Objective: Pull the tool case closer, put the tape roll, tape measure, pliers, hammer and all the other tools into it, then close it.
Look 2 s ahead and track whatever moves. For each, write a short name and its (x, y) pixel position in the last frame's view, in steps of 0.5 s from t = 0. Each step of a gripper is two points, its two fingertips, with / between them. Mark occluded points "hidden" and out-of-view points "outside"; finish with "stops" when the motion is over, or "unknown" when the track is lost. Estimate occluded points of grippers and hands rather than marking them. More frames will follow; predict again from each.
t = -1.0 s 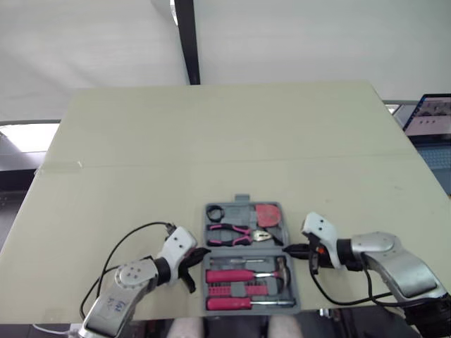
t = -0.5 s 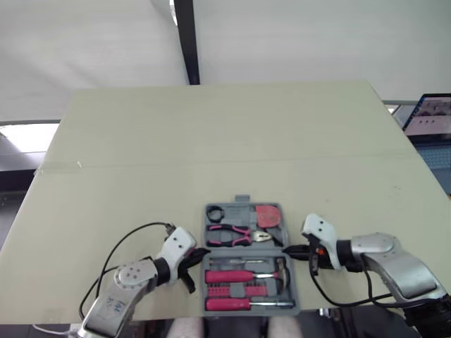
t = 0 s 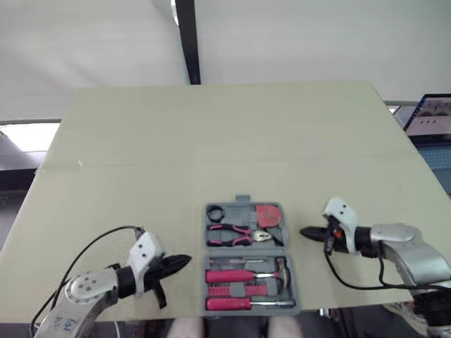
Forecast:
left gripper: (192, 257)/(190, 258) (209, 269)/(208, 271) (226, 281)/(225, 283) stops
right gripper: (300, 230)/(301, 232) (290, 216)/(292, 217) (280, 201)/(282, 202) (275, 203)/(279, 207) (266, 207)/(272, 212)

